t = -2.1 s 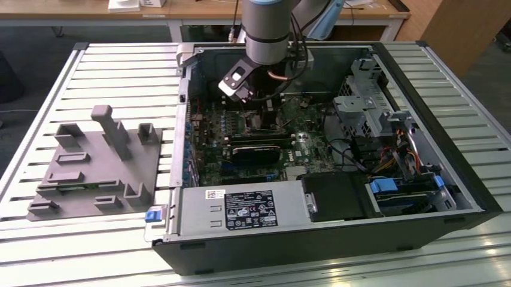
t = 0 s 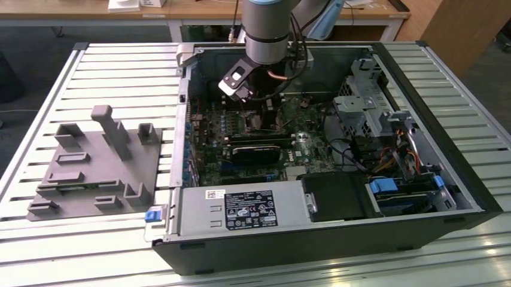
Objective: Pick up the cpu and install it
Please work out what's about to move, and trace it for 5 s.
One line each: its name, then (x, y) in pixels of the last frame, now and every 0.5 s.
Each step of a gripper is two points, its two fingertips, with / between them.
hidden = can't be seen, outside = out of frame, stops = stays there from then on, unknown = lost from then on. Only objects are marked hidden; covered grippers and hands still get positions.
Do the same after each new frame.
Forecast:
gripper: (265, 133)/(262, 117) (265, 132)/(261, 117) (265, 132)/(261, 117) (265, 132)/(261, 117) (265, 131)/(261, 115) (265, 129)/(262, 113) (264, 126)/(262, 117) (264, 124)/(263, 120) stops

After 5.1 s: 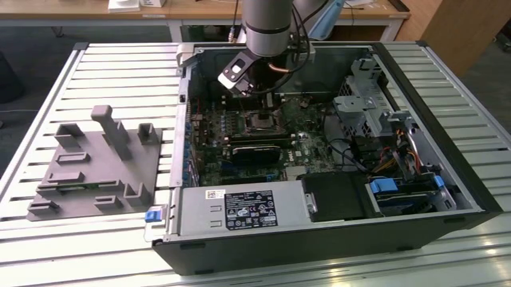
gripper: (264, 121)/(264, 121) (264, 121)/(264, 120) (264, 119)/(264, 119) (264, 117)/(264, 116) (265, 113)/(265, 112) (265, 107)/(265, 107) (266, 100)/(266, 100) (266, 100)/(266, 100) (267, 103)/(267, 103) (274, 103)/(274, 103) (278, 105)/(278, 104)

